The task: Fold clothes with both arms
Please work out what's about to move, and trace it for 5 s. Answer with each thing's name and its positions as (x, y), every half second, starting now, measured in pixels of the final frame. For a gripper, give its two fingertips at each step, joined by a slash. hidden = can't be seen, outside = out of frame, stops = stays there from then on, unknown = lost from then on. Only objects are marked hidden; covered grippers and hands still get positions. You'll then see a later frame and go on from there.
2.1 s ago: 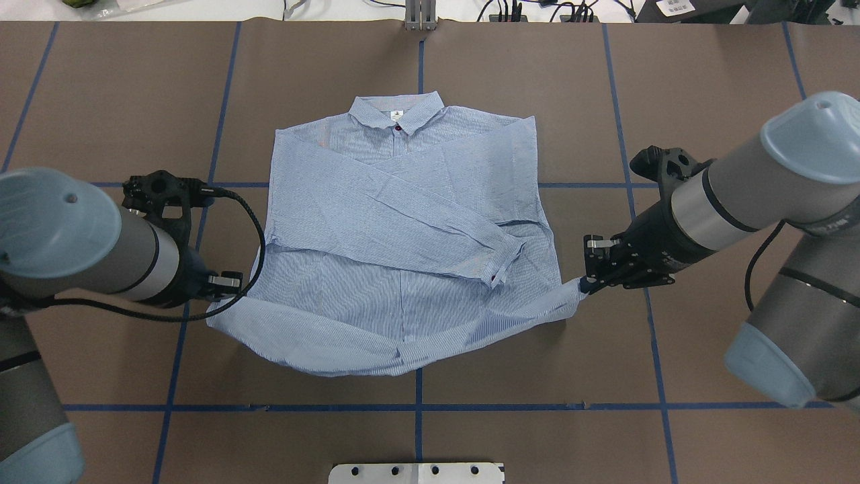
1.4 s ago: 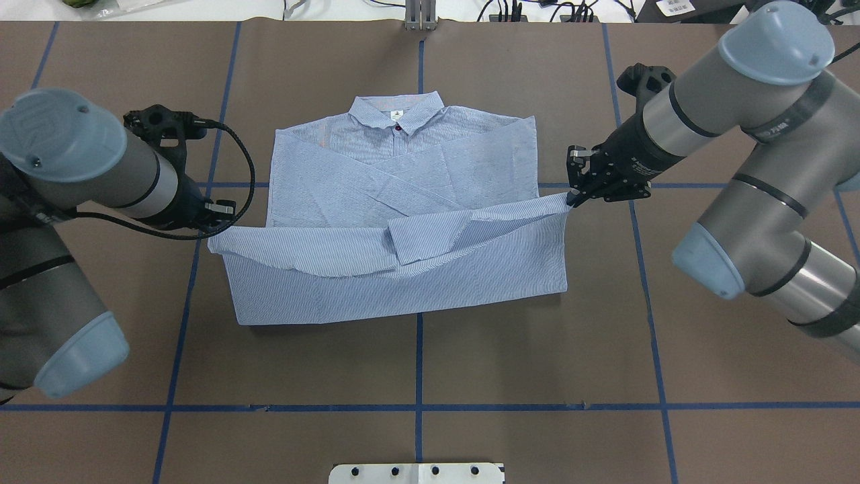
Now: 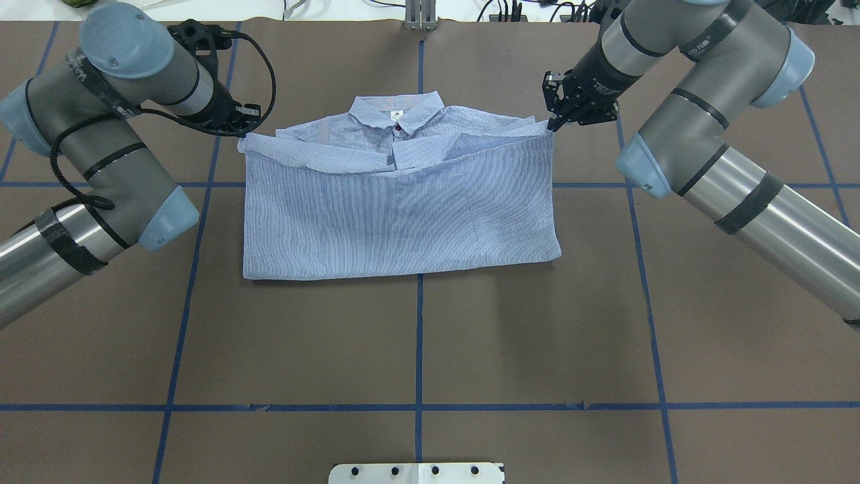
light blue striped shirt: (399, 194) (399, 194) (399, 194) (399, 194) (399, 194) (399, 194) (399, 194) (399, 194) (399, 194) (409, 198) (453, 236)
robot's left gripper: (242, 132)/(242, 132) (242, 133)/(242, 133) (242, 132)/(243, 132) (223, 133)/(255, 133) (212, 131)/(262, 131) (214, 130)/(263, 129) stops
robot's right gripper: (550, 126)/(551, 127) (546, 125)/(547, 125) (542, 126)/(546, 128) (535, 126)/(564, 139) (518, 159)/(562, 175) (527, 217)/(571, 230) (525, 242)/(569, 253) (533, 243)/(562, 250) (546, 246)/(548, 247) (559, 255)/(560, 255) (604, 299)/(604, 299)

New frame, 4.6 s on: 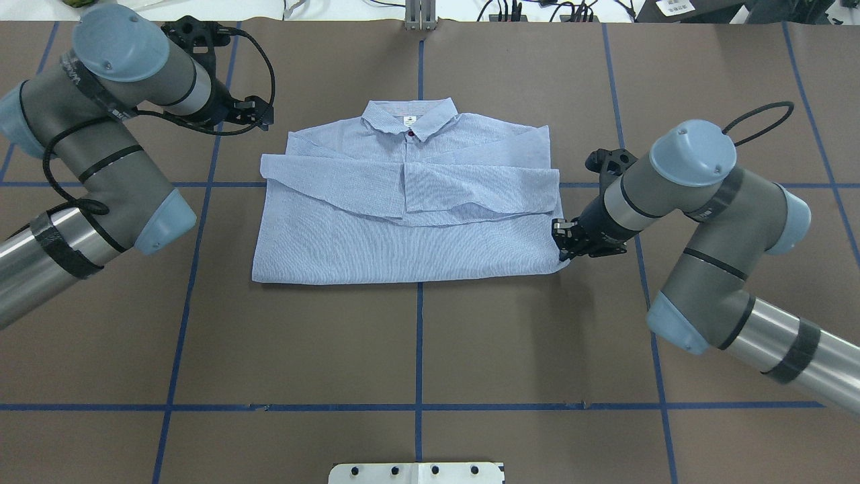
light blue striped shirt: (410, 199) (458, 240) (500, 288) (511, 333) (512, 340) stops
robot's left gripper: (215, 126)/(264, 126) (216, 125)/(266, 125) (228, 134)/(277, 134) (236, 143)/(286, 142) (245, 151)/(295, 151) (292, 241)/(342, 235) (319, 305)/(368, 292) (319, 312)/(365, 298) (322, 309)/(363, 295) (324, 307)/(363, 294) (345, 302)/(349, 300)
robot's right gripper: (563, 257)/(564, 258) (609, 306)/(609, 306) (632, 400)/(633, 400) (619, 482)/(620, 482) (603, 459)/(625, 460) (593, 356)/(647, 366) (605, 295)/(656, 309) (602, 279)/(653, 293) stops

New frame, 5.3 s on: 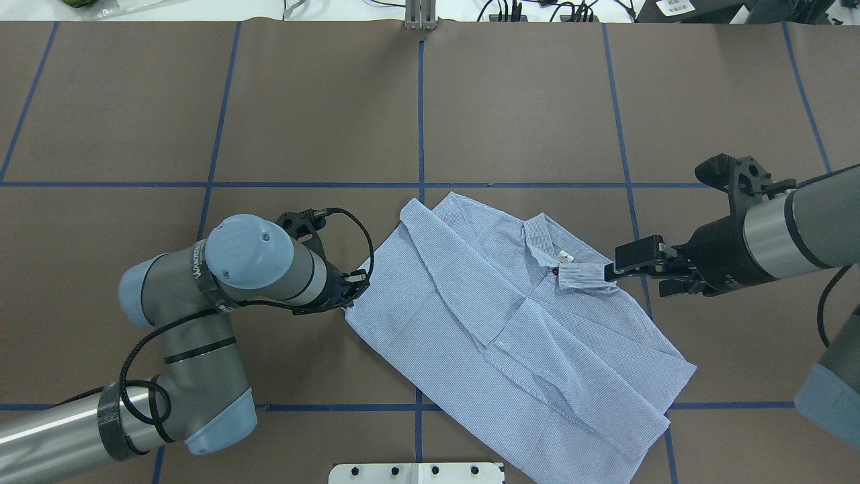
light blue striped shirt: (512, 340) (494, 326) (465, 295) (445, 262) (441, 243) (437, 235) stops
robot's left gripper: (348, 301)/(349, 301) (333, 258)/(334, 258) (333, 187)/(334, 187) (351, 128)/(351, 128) (370, 102)/(370, 102) (364, 94)/(364, 94) (363, 89)/(365, 88) (330, 74)/(367, 61) (256, 99)/(299, 91) (226, 118)/(269, 111) (223, 120)/(266, 113)
robot's right gripper: (606, 275)/(657, 289) (609, 267)/(660, 282) (615, 247)/(665, 263) (620, 239)/(669, 256) (623, 235)/(672, 253) (623, 232)/(673, 249) (621, 228)/(670, 246) (588, 217)/(637, 233) (508, 212)/(563, 224) (444, 192)/(498, 199) (394, 190)/(446, 189)

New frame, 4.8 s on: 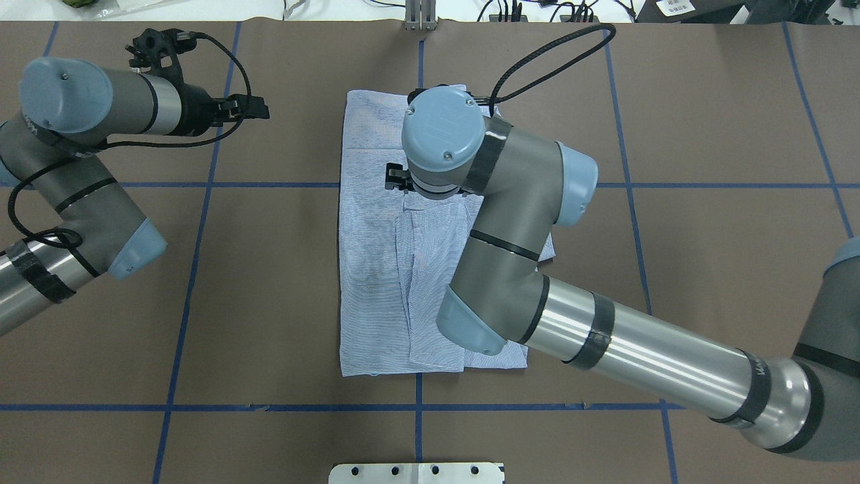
robot's left gripper: (223, 120)/(266, 113) (222, 121)/(265, 114) (201, 139)/(244, 134) (185, 151)/(227, 147) stops
robot's right gripper: (408, 188)/(461, 191) (379, 198)/(427, 192) (387, 212)/(431, 202) (391, 223)/(431, 213) (400, 225)/(432, 216) (398, 223)/(430, 214) (396, 224)/(430, 214) (392, 227)/(428, 217) (395, 226)/(423, 219) (403, 224)/(417, 220) (411, 214)/(412, 214)

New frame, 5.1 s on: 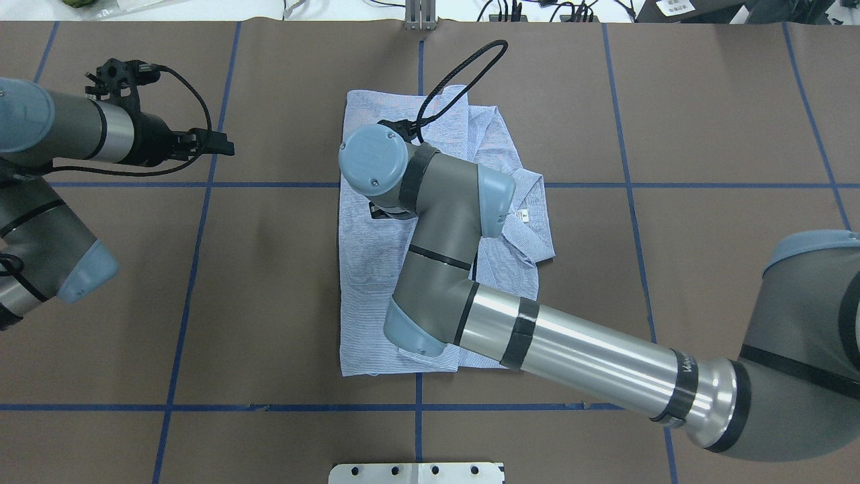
robot's left gripper: (189, 154)/(232, 150) (193, 151)/(236, 147) (198, 148)/(240, 143) (198, 148)/(241, 143) (221, 170)/(262, 159) (285, 260)/(326, 240) (342, 350)/(384, 329) (357, 363)/(397, 344) (353, 364)/(391, 346) stops
robot's right gripper: (419, 211)/(419, 211) (490, 205)/(490, 205) (552, 207)/(553, 207) (540, 207)/(580, 202) (524, 201)/(576, 197) (536, 211)/(590, 212) (540, 229)/(596, 235) (540, 233)/(597, 239) stops

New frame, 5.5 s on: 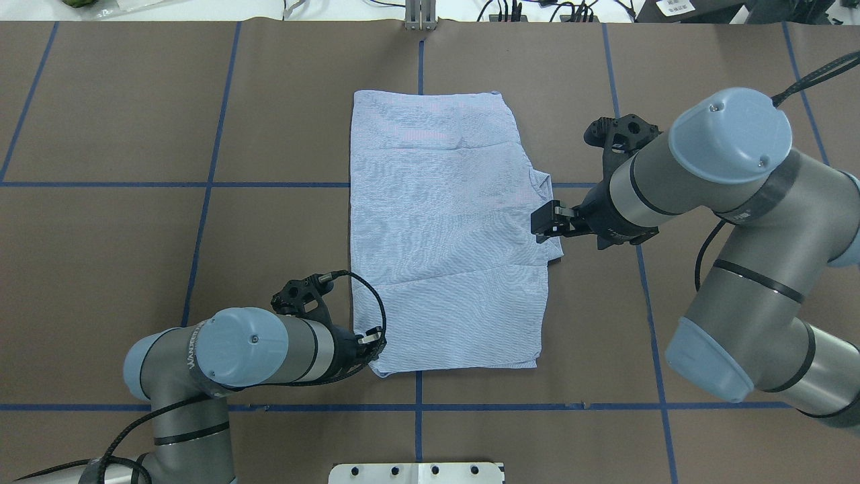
robot's right gripper: (540, 237)/(596, 243) (536, 242)/(592, 249) (515, 273)/(571, 281) (497, 315)/(551, 329) (495, 335)/(547, 350) (503, 341)/(553, 356) (503, 342)/(553, 357) (501, 343)/(545, 355) stops

